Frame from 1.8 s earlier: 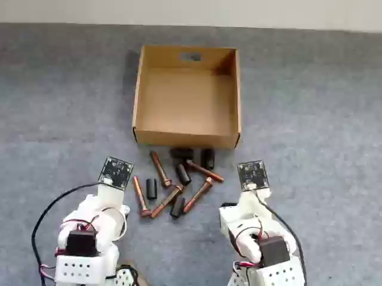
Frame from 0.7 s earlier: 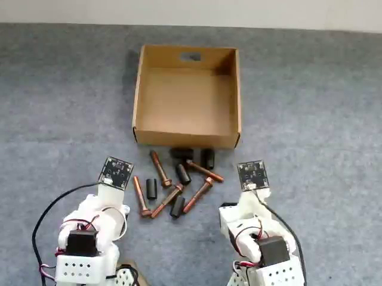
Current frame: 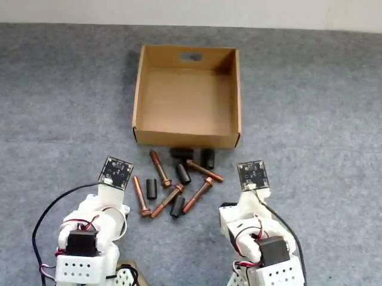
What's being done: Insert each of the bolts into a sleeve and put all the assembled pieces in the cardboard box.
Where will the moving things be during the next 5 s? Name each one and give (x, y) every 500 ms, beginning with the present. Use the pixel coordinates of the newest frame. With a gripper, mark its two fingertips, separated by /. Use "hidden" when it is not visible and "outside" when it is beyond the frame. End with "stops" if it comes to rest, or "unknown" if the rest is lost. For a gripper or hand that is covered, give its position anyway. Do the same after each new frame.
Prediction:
right gripper: (235, 209)/(240, 208) (235, 209)/(240, 208) (235, 209)/(240, 208) (235, 209)/(240, 208) (235, 209)/(240, 208) (235, 209)/(240, 208) (235, 209)/(240, 208) (229, 192)/(234, 191) (217, 160)/(227, 157) (218, 141)/(237, 133) (198, 170)/(215, 164)

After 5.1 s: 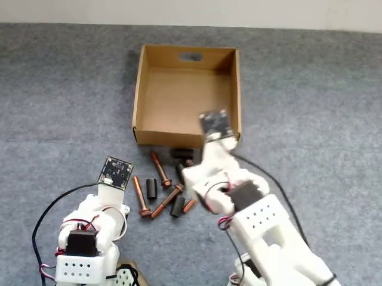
black sleeve: (177, 207) hidden hidden hidden hidden hidden hidden hidden hidden hidden (237, 177)
left gripper: (113, 213)/(118, 214) (113, 213)/(118, 214) (102, 213)/(107, 214) (91, 213)/(96, 213) (91, 213)/(96, 213) (91, 213)/(96, 213) (91, 213)/(96, 213) (91, 213)/(96, 213) (91, 213)/(96, 213) (91, 213)/(96, 213) (87, 203)/(94, 203)
right gripper: (192, 178)/(209, 173) (175, 201)/(192, 198) (172, 205)/(186, 204) (173, 206)/(185, 206) (189, 205)/(201, 203) (232, 206)/(244, 204) (234, 217)/(245, 213) (235, 218)/(246, 213) (235, 209)/(247, 205) (233, 192)/(245, 191) (230, 178)/(244, 178)

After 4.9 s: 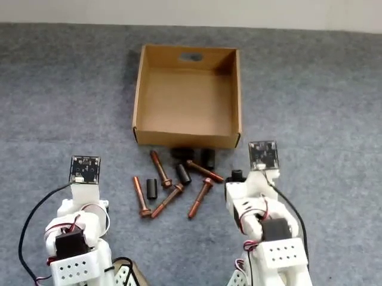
copper bolt: (141, 197) (141, 197) (141, 197) (141, 197) (141, 197) (135, 198) (122, 189) (118, 184) (120, 187) (120, 185) (120, 182)
left gripper: (91, 213)/(96, 213) (67, 162)/(86, 160) (69, 155)/(94, 151) (105, 180)/(126, 180) (131, 198)/(146, 199) (130, 201)/(139, 203) (115, 192)/(122, 196) (110, 184)/(115, 191) (103, 186)/(111, 197) (99, 187)/(113, 195) (99, 187)/(118, 188)

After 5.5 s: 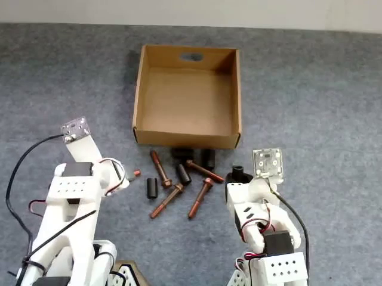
black sleeve: (238, 174) (238, 174) (238, 174) (238, 174) (238, 174) (238, 174) (238, 174) (238, 174) (238, 175) (222, 167) (202, 149)
copper bolt: (119, 178) (120, 175) (120, 172) (121, 170) (118, 176) (114, 185) (129, 192) (132, 192) (132, 191) hidden hidden
left gripper: (100, 188)/(124, 181) (103, 183)/(116, 171) (105, 179)/(113, 161) (106, 177)/(111, 163) (106, 174)/(111, 167) (110, 174)/(118, 175) (130, 180)/(138, 184) (134, 180)/(142, 184) (134, 179)/(142, 183) (128, 157)/(136, 160) (122, 116)/(131, 117)
right gripper: (231, 175)/(245, 175) (231, 175)/(245, 175) (231, 175)/(245, 175) (231, 175)/(245, 175) (231, 175)/(245, 175) (231, 175)/(245, 175) (231, 175)/(245, 175) (231, 175)/(245, 175) (231, 176)/(245, 176) (214, 169)/(229, 167) (193, 150)/(209, 146)

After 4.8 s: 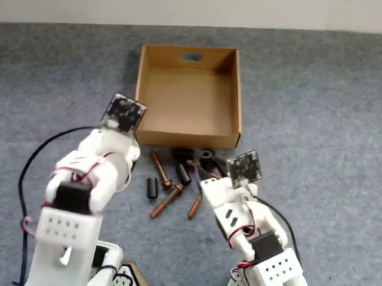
black sleeve: (206, 159) (196, 136) (195, 138) (193, 140) hidden hidden hidden hidden hidden hidden hidden
copper bolt: hidden (138, 99) (165, 110) (193, 120) (198, 121) (190, 116) (192, 121) (198, 123) (195, 125) (200, 121) (196, 121)
left gripper: (121, 135)/(130, 136) (131, 92)/(143, 93) (159, 103)/(171, 105) (188, 114)/(199, 117) (193, 114)/(204, 118) (183, 107)/(195, 111) (186, 113)/(198, 117) (192, 114)/(204, 119) (190, 117)/(202, 121) (198, 113)/(209, 118) (192, 113)/(203, 117)
right gripper: (198, 161)/(213, 157) (188, 137)/(204, 133) (187, 139)/(202, 135) (186, 141)/(201, 137) stops

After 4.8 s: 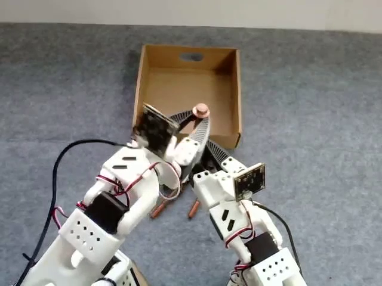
copper bolt: (198, 120) (193, 121) (194, 125) (193, 125) (193, 133) (192, 142) (198, 146) (203, 133) (208, 110) (212, 87) (210, 110)
left gripper: (195, 113)/(206, 117) (188, 114)/(199, 117) (190, 117)/(201, 120) (189, 118)/(201, 121) (184, 123)/(199, 127) (178, 127)/(197, 133) (145, 136)/(156, 139) (129, 141)/(137, 141) (124, 141)/(130, 142) (120, 142)/(124, 143) (121, 142)/(125, 143)
right gripper: (185, 142)/(200, 137) (184, 142)/(199, 138) (184, 142)/(199, 138) (184, 142)/(199, 138) (184, 143)/(199, 138) (184, 143)/(199, 138) (189, 144)/(204, 140) (194, 130)/(209, 127) (200, 107)/(214, 104) (206, 83)/(218, 82) (204, 103)/(217, 102)

